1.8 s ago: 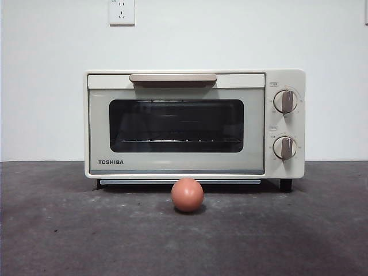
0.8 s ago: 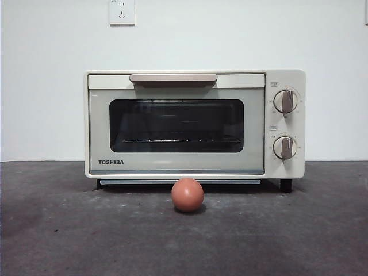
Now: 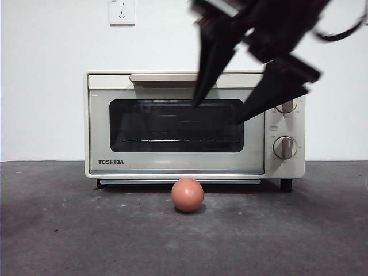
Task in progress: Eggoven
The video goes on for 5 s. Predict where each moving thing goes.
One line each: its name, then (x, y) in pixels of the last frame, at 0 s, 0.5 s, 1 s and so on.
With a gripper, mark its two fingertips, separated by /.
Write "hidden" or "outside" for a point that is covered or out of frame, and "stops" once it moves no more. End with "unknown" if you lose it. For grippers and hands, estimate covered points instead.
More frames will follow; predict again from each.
brown egg: (187, 195) (187, 195) (187, 195) (192, 194) (213, 88) hidden hidden hidden hidden hidden (255, 73)
oven door with glass window: (177, 124) (177, 124) (177, 124) (177, 124) (177, 124) (177, 124) (177, 124) (177, 124) (175, 128) (172, 171) (171, 187)
left gripper: outside outside outside outside (35, 14)/(39, 9) (116, 36)/(118, 32) (150, 62)/(153, 58) (169, 75)/(172, 72) (191, 89)/(194, 85) (221, 105)/(225, 102) (131, 35)/(135, 32)
right gripper: (195, 106)/(235, 122) (173, 161)/(212, 169) (164, 196)/(202, 200) (170, 205)/(206, 206) (188, 97)/(223, 103) outside outside outside outside outside (229, 78)/(267, 85)

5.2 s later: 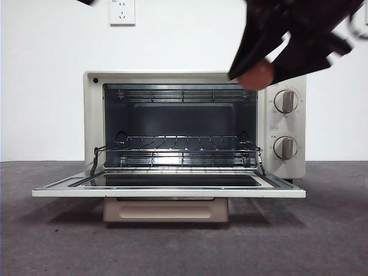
brown egg: (255, 73) (226, 122) (224, 136) (225, 136) (224, 136) (224, 136) (224, 136) (224, 136) (225, 135) (221, 122) (219, 129)
oven door with glass window: (171, 189) (171, 189) (171, 189) (171, 189) (171, 189) (171, 189) (171, 189) (171, 189) (171, 187) (175, 130) (177, 124)
left gripper: (91, 5)/(94, 1) outside outside outside outside (13, 1)/(16, 0) (29, 116)/(32, 112) (48, 196)/(52, 192) (63, 211)/(67, 205) (88, 141)/(90, 137) (92, 117)/(93, 113)
right gripper: (229, 78)/(267, 85) (205, 123)/(235, 129) (204, 137)/(234, 143) (203, 136)/(236, 143) (203, 117)/(233, 126) (223, 40)/(251, 58) outside outside outside outside outside

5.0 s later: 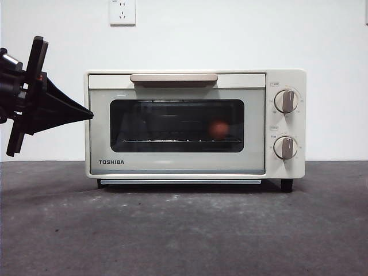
left gripper: (92, 118)/(93, 114) (85, 90)/(87, 86) (44, 42)/(47, 38) (12, 24)/(15, 19) (12, 26)/(15, 20) (3, 19)/(5, 14) outside outside outside outside outside
right gripper: outside outside (354, 0)/(357, 1) (316, 15)/(320, 21) stops

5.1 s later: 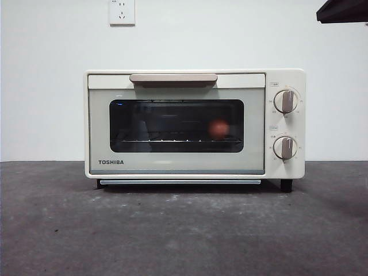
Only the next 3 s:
right gripper: (317, 15)/(320, 22) (357, 0)/(360, 3) outside outside outside outside outside

